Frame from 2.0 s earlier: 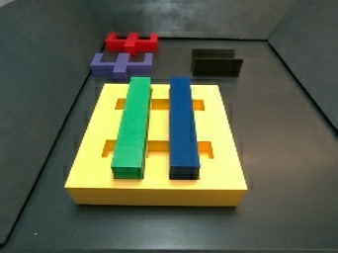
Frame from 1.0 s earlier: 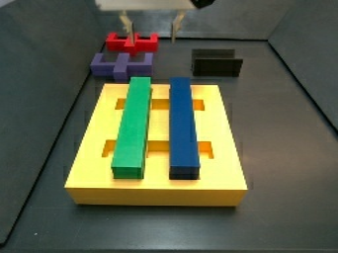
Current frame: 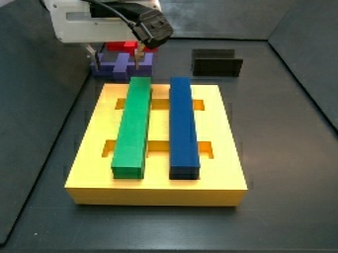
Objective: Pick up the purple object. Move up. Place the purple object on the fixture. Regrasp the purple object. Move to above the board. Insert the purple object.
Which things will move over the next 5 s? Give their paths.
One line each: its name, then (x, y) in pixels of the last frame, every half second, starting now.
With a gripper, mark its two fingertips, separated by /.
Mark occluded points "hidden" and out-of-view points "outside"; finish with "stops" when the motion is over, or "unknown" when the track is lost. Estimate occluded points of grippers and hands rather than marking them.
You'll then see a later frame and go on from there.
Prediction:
purple three-pronged block: (122, 66) (122, 66) (122, 66) (122, 65) (122, 64) (121, 64) (121, 64) (120, 48) (130, 40) (149, 28) (163, 13)
robot gripper: (98, 70)/(137, 69) (98, 74)/(135, 74) (101, 75)/(132, 75) (106, 75)/(130, 75) (110, 75)/(128, 75) (111, 75)/(127, 75) (111, 75)/(127, 75) (110, 58)/(126, 59) (120, 51)/(136, 51) (139, 38)/(155, 38) (153, 21)/(170, 22)

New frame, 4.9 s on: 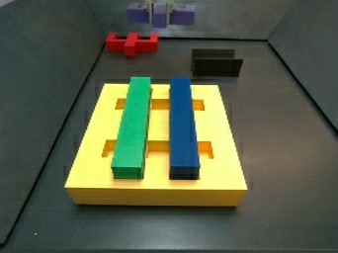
purple three-pronged block: (161, 15) (172, 6) (185, 1) (199, 10) (212, 26) (221, 43) (221, 50) (219, 53) stops
robot gripper: (151, 23)/(168, 24) (162, 10)/(180, 13) (175, 2)/(193, 5) (191, 11)/(209, 14) (204, 26)/(222, 27) (214, 43)/(231, 43) (209, 50)/(237, 50) (203, 52)/(241, 52) (208, 42)/(247, 44) (212, 37)/(251, 42) (216, 34)/(252, 36)

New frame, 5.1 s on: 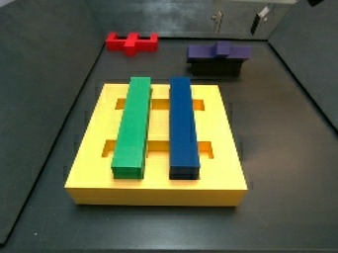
purple three-pronged block: (219, 53) (219, 53) (219, 53) (219, 53) (219, 53) (219, 53) (218, 53) (218, 52) (219, 52) (220, 42) (229, 0)
robot gripper: (217, 34)/(252, 35) (214, 37)/(248, 37) (208, 43)/(243, 43) (204, 48)/(240, 48) (205, 51)/(239, 51) (209, 51)/(233, 51) (213, 52)/(229, 52) (214, 51)/(230, 51) (215, 51)/(231, 51) (213, 51)/(229, 51) outside

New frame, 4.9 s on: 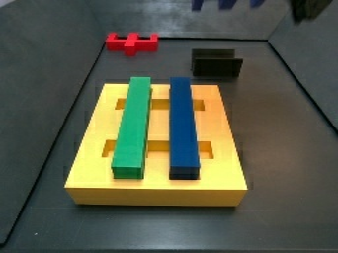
purple three-pronged block: (229, 0) hidden hidden hidden (169, 0) (178, 9) (191, 52) (170, 89) (160, 100) (154, 112) (155, 120)
robot gripper: outside outside outside outside outside outside (173, 38)/(211, 39) (153, 80)/(188, 81) (143, 93)/(177, 94) (138, 106)/(170, 107) (139, 115)/(172, 116)

